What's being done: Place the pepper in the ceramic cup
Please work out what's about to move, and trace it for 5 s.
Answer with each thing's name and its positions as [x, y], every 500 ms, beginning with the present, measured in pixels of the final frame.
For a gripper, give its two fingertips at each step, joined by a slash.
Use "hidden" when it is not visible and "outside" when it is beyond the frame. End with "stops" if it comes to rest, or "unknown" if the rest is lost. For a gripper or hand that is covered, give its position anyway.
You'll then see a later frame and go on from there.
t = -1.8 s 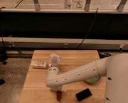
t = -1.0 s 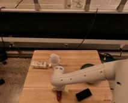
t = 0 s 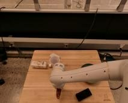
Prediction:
dark red pepper: [59, 91] [57, 90] [55, 88] [53, 87] [51, 85] [49, 84] stops
robot's right gripper: [59, 89]/[58, 89] [58, 82]/[57, 81] [59, 78]/[56, 78] [61, 79]/[49, 79] [60, 80]/[47, 79] [60, 79]/[48, 79] [62, 80]/[46, 81] [56, 84]/[41, 85] [54, 85]/[40, 87] [52, 85]/[44, 86] [49, 85]/[48, 85]

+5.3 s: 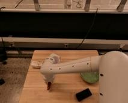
dark red pepper: [49, 84] [50, 76] [51, 68] [52, 60] [53, 58] [54, 57] [54, 57] [55, 57] [55, 57] stops
robot's right gripper: [50, 84]/[49, 84] [51, 76]/[50, 76] [54, 67]/[53, 67] [53, 60]/[52, 60] [53, 58]/[52, 58] [56, 58]/[55, 58] [56, 58]/[53, 58] [58, 58]/[53, 58] stops

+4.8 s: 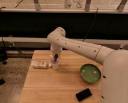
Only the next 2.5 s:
dark red pepper: [56, 57] [56, 57] [56, 57] [56, 58] [55, 60] [55, 62]

